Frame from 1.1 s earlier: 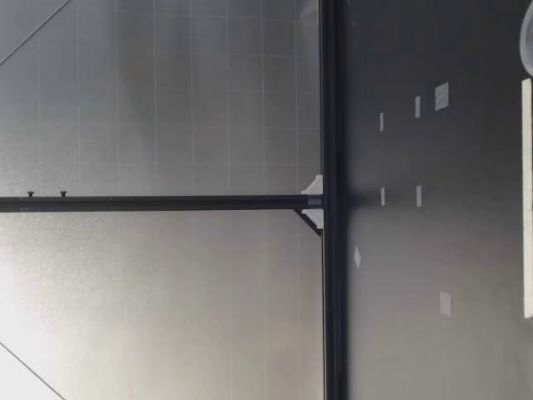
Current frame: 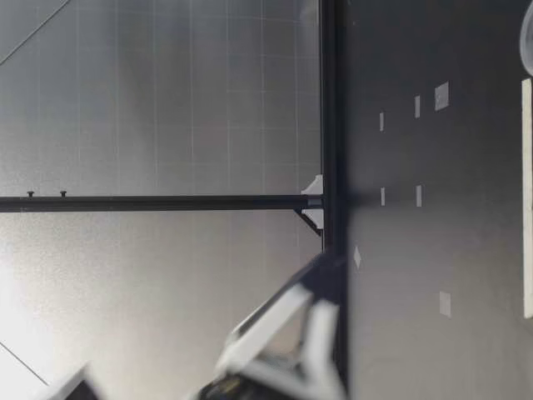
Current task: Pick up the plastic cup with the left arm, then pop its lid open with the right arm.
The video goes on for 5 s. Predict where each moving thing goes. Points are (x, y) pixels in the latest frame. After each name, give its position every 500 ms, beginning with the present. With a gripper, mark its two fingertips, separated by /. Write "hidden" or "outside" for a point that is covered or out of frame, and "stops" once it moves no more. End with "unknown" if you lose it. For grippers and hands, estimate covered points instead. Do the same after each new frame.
translucent plastic cup: (530, 38) (530, 38) (530, 38) (530, 38) (530, 37) (531, 25) (531, 10) (531, 8) (233, 132) (221, 129) (208, 126)
clear plastic lid: (528, 38) (528, 38) (528, 38) (528, 38) (528, 36) (529, 24) (530, 8) (530, 7) (208, 126) (195, 125) (181, 123)
right gripper: (341, 258)/(329, 252) (448, 188)/(434, 189) (531, 123)/(520, 130) (531, 82)/(531, 88) (531, 59)/(526, 74) (531, 51)/(528, 66) (531, 46)/(531, 57) (531, 43)/(531, 52) (275, 110)/(266, 117) (256, 104)/(252, 112) (236, 97)/(237, 108)

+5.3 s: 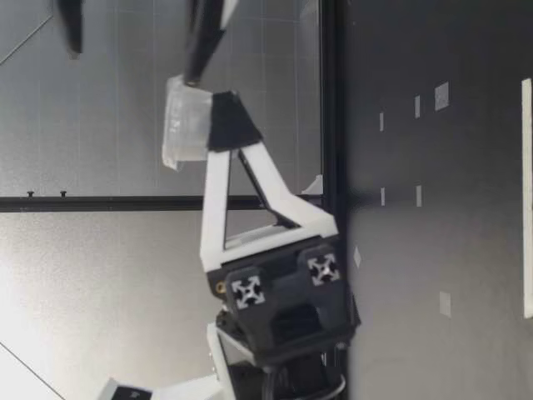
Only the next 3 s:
translucent plastic cup: (201, 124) (216, 120) (231, 117) (238, 113) (245, 110) stops
right gripper: (225, 93)/(228, 105) (241, 89)/(244, 100) (257, 85)/(260, 95) (267, 83)/(269, 93) (277, 81)/(278, 91) stops
left gripper: (75, 56)/(191, 83) (38, 36)/(104, 50) (2, 17)/(17, 17) outside outside outside outside

